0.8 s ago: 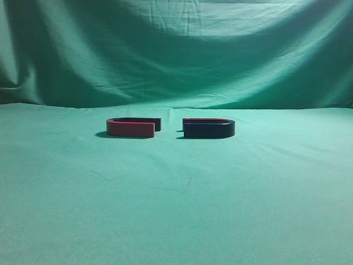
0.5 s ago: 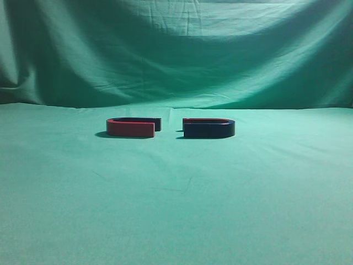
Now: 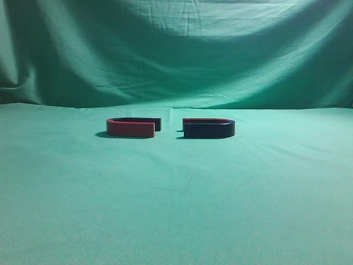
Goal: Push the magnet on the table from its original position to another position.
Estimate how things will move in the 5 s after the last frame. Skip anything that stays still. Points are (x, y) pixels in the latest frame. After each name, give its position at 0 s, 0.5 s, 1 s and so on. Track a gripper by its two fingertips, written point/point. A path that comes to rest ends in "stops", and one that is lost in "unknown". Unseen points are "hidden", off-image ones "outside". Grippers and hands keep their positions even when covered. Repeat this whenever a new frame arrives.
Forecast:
red and blue horseshoe magnet: (208, 128) (208, 128) (208, 128) (208, 128) (208, 128) (208, 128) (197, 128) (187, 127) (181, 127) stops
robot's right gripper: outside outside outside outside (310, 68)/(310, 68) (259, 108)/(259, 108) (248, 122)/(248, 122) (219, 132)/(219, 132) (226, 124)/(226, 124) (277, 12)/(277, 12) outside

